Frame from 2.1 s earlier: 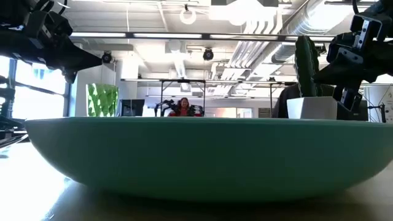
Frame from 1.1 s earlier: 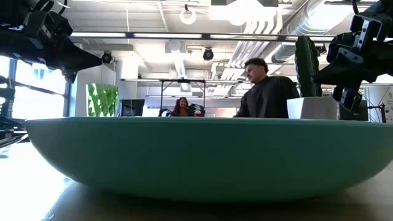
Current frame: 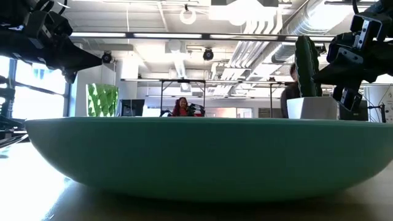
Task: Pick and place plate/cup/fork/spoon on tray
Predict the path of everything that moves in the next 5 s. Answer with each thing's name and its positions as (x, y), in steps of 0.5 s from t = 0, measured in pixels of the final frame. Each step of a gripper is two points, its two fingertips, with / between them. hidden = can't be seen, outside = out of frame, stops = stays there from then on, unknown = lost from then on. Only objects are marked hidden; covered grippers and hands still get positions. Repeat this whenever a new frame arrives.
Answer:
robot's left gripper: (103, 63)/(103, 63) (103, 63)/(103, 63) (104, 63)/(104, 63) (104, 62)/(104, 62) (105, 67)/(104, 65) (110, 50)/(110, 43) (110, 29)/(112, 25) (113, 32)/(116, 30) (119, 47)/(122, 45) (113, 63)/(118, 61) (114, 76)/(118, 75)

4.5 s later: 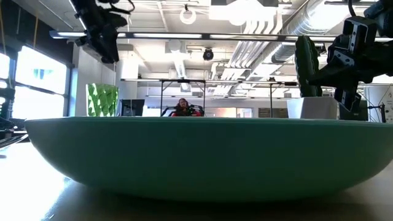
green textured cup: (103, 110) (103, 110) (103, 110) (103, 110) (102, 110) (102, 110) (104, 107) (115, 90) (130, 66) (147, 52) (158, 66)
robot's left gripper: (113, 63)/(118, 61) (114, 76)/(118, 75) (113, 81)/(117, 81) (113, 83)/(118, 83) (112, 92)/(117, 92) (113, 94)/(115, 95) (115, 92)/(115, 92) (118, 75)/(118, 75) (133, 45)/(133, 45) (147, 28)/(147, 28) (161, 50)/(161, 50)

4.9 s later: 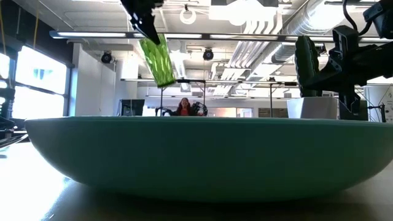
green textured cup: (158, 60) (160, 88) (160, 106) (160, 110) stops
robot's left gripper: (159, 45)/(159, 44) (165, 72)/(165, 72) (166, 90)/(166, 90) (166, 96)/(166, 96) (167, 96)/(167, 96) (168, 96)/(169, 96) (169, 96)/(171, 96) (170, 82)/(173, 82) (168, 66)/(171, 64) (154, 62)/(157, 61) (151, 46)/(153, 43)
robot's right gripper: (302, 88)/(302, 88) (303, 88)/(303, 88) (303, 88)/(303, 88) (303, 88)/(303, 88) (303, 88)/(303, 88) (303, 88)/(303, 88) (303, 88)/(303, 88) (303, 88)/(303, 88) (305, 87)/(305, 87) (299, 56)/(299, 56) (294, 30)/(294, 30)

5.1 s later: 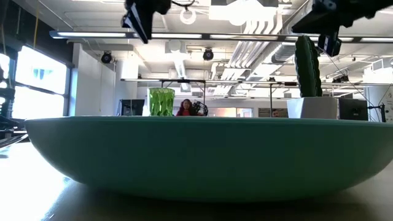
teal plate: (216, 158) (216, 158) (216, 158) (216, 158) (216, 158) (216, 158) (217, 151) (219, 134) (219, 109) (209, 87) (210, 90)
robot's left gripper: (145, 43)/(147, 40) (138, 23)/(140, 18) (131, 6)/outside (130, 2)/outside stops
robot's right gripper: (292, 31)/(292, 31) (278, 21)/(278, 21) (272, 46)/(272, 46) (276, 85)/(278, 90) (270, 114)/(275, 120) (271, 142)/(277, 146) (274, 144)/(274, 144) (273, 135)/(273, 135) (264, 112)/(264, 112) (241, 88)/(241, 88) (241, 95)/(241, 95)

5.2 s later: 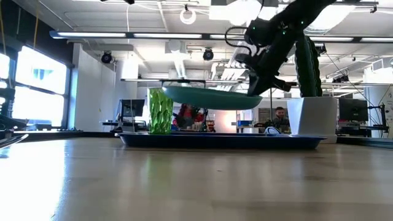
teal plate: (212, 98) (213, 118) (211, 131) stops
robot's left gripper: (133, 5)/outside (136, 13)/(138, 7) (136, 13)/(138, 7) (136, 13)/(138, 7) (136, 13)/(138, 7) (136, 13)/(138, 7) (136, 13)/(138, 7) (121, 21)/(126, 12) (88, 28)/(96, 19) (30, 48)/(38, 44) outside
robot's right gripper: (247, 100)/(247, 100) (251, 117)/(251, 117) (250, 131)/(250, 131) (250, 133)/(250, 133) (248, 133)/(253, 134) (247, 128)/(253, 130) (248, 120)/(253, 122) (245, 102)/(250, 105) (241, 86)/(245, 89) (238, 81)/(243, 85) (238, 78)/(243, 82)

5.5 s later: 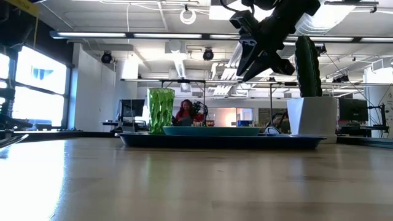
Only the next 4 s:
fork with wooden handle: (10, 142) (10, 142) (10, 142) (9, 142) (8, 138) (20, 116) (64, 54) (136, 16) (180, 14)
robot's left gripper: outside outside outside outside outside outside (86, 65)/(91, 62) (151, 32)/(156, 28) (191, 24)/(196, 19)
robot's right gripper: (238, 76)/(243, 80) (239, 73)/(244, 78) (239, 73)/(244, 78) (239, 73)/(244, 78) (239, 73)/(244, 78) (238, 73)/(243, 78) (235, 43)/(238, 50) (253, 37)/(256, 42) (267, 52)/(270, 56)

